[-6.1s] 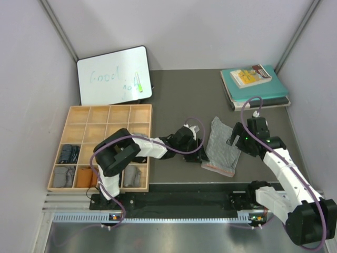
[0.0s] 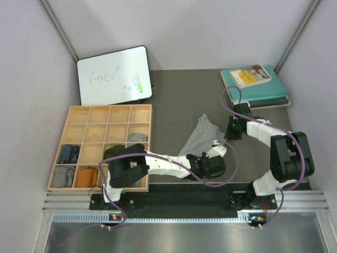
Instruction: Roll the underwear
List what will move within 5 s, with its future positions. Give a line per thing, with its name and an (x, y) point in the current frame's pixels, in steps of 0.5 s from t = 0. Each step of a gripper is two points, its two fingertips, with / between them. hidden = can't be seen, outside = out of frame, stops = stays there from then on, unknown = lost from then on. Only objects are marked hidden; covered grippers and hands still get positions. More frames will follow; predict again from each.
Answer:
grey striped underwear: (203, 144) (203, 144) (203, 144) (203, 144) (203, 144) (204, 147) (203, 145) (209, 151) stops
robot's left gripper: (206, 170)/(206, 170) (204, 169)/(208, 172) (204, 170)/(207, 173) (204, 172)/(204, 172) (206, 175)/(206, 175) (202, 175)/(202, 175) (202, 169)/(202, 169) (209, 176)/(218, 179) (201, 166)/(215, 175) (194, 168)/(207, 178) (194, 168)/(207, 177)
robot's right gripper: (226, 137)/(228, 138) (226, 138)/(227, 138) (226, 137)/(227, 138) (226, 138)/(227, 138) (227, 136)/(227, 136) (224, 132)/(224, 132) (219, 124)/(219, 124) (228, 132)/(237, 134) (222, 147)/(232, 151) (210, 170)/(218, 174) (210, 175)/(214, 178)

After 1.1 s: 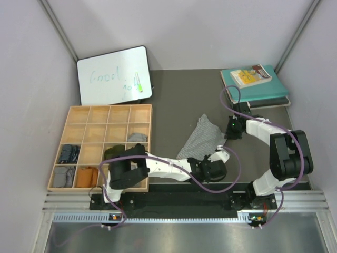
grey striped underwear: (203, 144) (203, 144) (203, 145) (204, 147) (203, 145) (210, 152) stops
robot's left gripper: (203, 170)/(206, 173) (204, 172)/(204, 172) (207, 177)/(207, 177) (202, 173)/(202, 173) (202, 169)/(202, 169) (210, 174)/(223, 180) (197, 165)/(211, 174) (194, 168)/(207, 178) (194, 168)/(207, 177) (192, 167)/(205, 175) (188, 160)/(200, 165)
robot's right gripper: (226, 137)/(227, 138) (226, 137)/(226, 137) (228, 135)/(228, 135) (221, 129)/(221, 129) (220, 125)/(220, 125) (229, 130)/(240, 133) (217, 156)/(226, 161) (210, 173)/(217, 177) (210, 177)/(212, 178) (218, 170)/(218, 170) (222, 172)/(222, 172)

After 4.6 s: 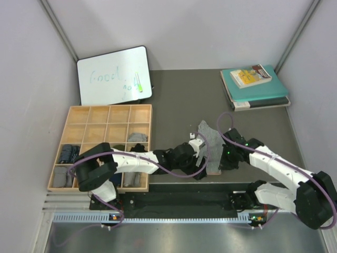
grey striped underwear: (209, 149) (208, 150) (206, 150) (204, 149) stops
robot's left gripper: (193, 166)/(206, 175) (187, 161)/(199, 165) (187, 164)/(197, 167) (188, 164)/(195, 167) (185, 162)/(194, 165) (182, 164)/(188, 166) (187, 166)/(188, 166) (186, 166)/(187, 166) (176, 163)/(182, 164) (170, 162)/(177, 163) (184, 157)/(194, 159)
robot's right gripper: (221, 168)/(221, 168) (222, 173)/(222, 173) (219, 168)/(219, 168) (206, 160)/(206, 160) (197, 165)/(197, 165) (195, 164)/(195, 164) (193, 163)/(193, 163) (189, 164)/(189, 164) (184, 163)/(189, 163) (187, 152)/(196, 152) (209, 135)/(218, 138)

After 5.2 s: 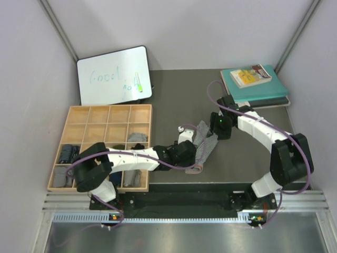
grey striped underwear: (202, 147) (203, 147) (203, 147) (203, 147) (203, 147) (202, 147) (199, 147) (195, 148) stops
robot's left gripper: (184, 159)/(194, 161) (185, 161)/(193, 163) (185, 163)/(192, 164) (186, 164)/(191, 165) (185, 164)/(191, 166) (188, 165)/(189, 165) (185, 164)/(185, 164) (183, 166)/(183, 166) stops
robot's right gripper: (209, 136)/(217, 139) (209, 130)/(216, 132) (210, 131)/(215, 132) (213, 132)/(214, 132) (214, 131)/(214, 131) (210, 126)/(210, 126) (206, 124)/(206, 124) (201, 125)/(203, 125) (197, 129)/(202, 129) (199, 133)/(202, 133) (202, 132)/(202, 132)

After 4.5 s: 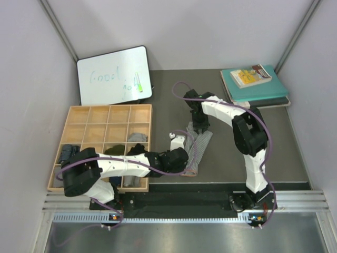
grey striped underwear: (196, 148) (194, 149) (193, 149) (190, 150) (188, 152) (186, 154) stops
robot's left gripper: (184, 167)/(184, 167) (184, 167)/(184, 167) (184, 167)/(184, 167) (184, 168)/(184, 168) (182, 170)/(182, 170) (181, 172)/(181, 172) (179, 173)/(179, 173) (178, 176)/(178, 176) (175, 177)/(175, 177) stops
robot's right gripper: (199, 133)/(202, 132) (202, 132)/(202, 132) (200, 128)/(200, 128) (190, 129)/(190, 129) (182, 133)/(182, 133) (182, 135)/(182, 135) (182, 135)/(182, 135) (182, 135)/(182, 135) (174, 132)/(184, 130) (185, 135)/(186, 135) (185, 142)/(186, 142)

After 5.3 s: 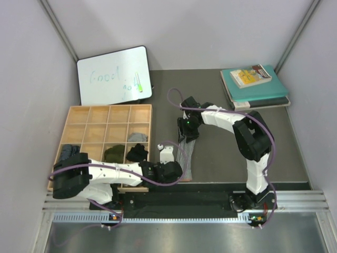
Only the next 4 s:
robot's left gripper: (174, 177)/(176, 177) (172, 178)/(175, 178) (173, 178)/(176, 178) (172, 178)/(176, 178) (164, 175)/(175, 174) (170, 174)/(178, 172) (176, 177)/(182, 175) (174, 179)/(181, 176) (173, 179)/(181, 176)
robot's right gripper: (180, 142)/(186, 142) (189, 161)/(198, 161) (188, 173)/(196, 175) (189, 178)/(190, 178) stops

